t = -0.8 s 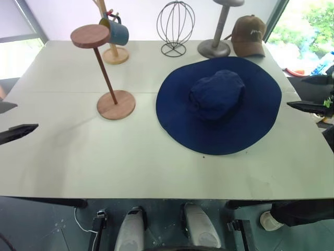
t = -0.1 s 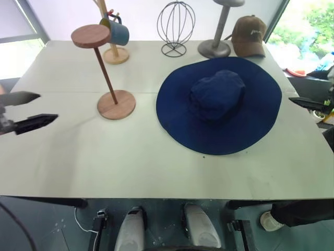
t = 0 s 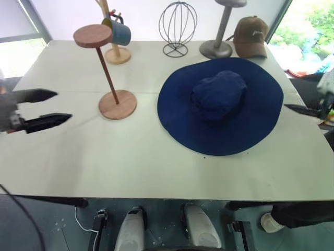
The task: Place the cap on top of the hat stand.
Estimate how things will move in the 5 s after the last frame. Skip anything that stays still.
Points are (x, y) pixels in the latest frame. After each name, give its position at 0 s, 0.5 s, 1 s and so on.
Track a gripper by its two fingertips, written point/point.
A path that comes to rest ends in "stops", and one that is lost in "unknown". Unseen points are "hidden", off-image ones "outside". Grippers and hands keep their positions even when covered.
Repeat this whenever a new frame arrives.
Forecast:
navy wide-brim hat: (219, 104) (219, 104) (214, 106) (206, 107) (201, 105) (173, 82) (147, 41) (115, 20) (96, 34) (81, 56) (82, 68)
left gripper: (58, 94)/(73, 115) (117, 108)/(118, 133) (124, 103)/(124, 128) (124, 102)/(125, 127) (122, 101)/(125, 126) (107, 91)/(115, 116) (75, 81)/(91, 105) (39, 77)/(61, 98) outside outside outside
right gripper: (302, 77)/(284, 105) (269, 130)/(267, 157) (245, 131)/(242, 152) (224, 121)/(222, 143) (215, 129)/(215, 136) (197, 106)/(197, 109) (188, 50)/(187, 52) outside outside (117, 54)/(118, 57) (123, 77)/(124, 84)

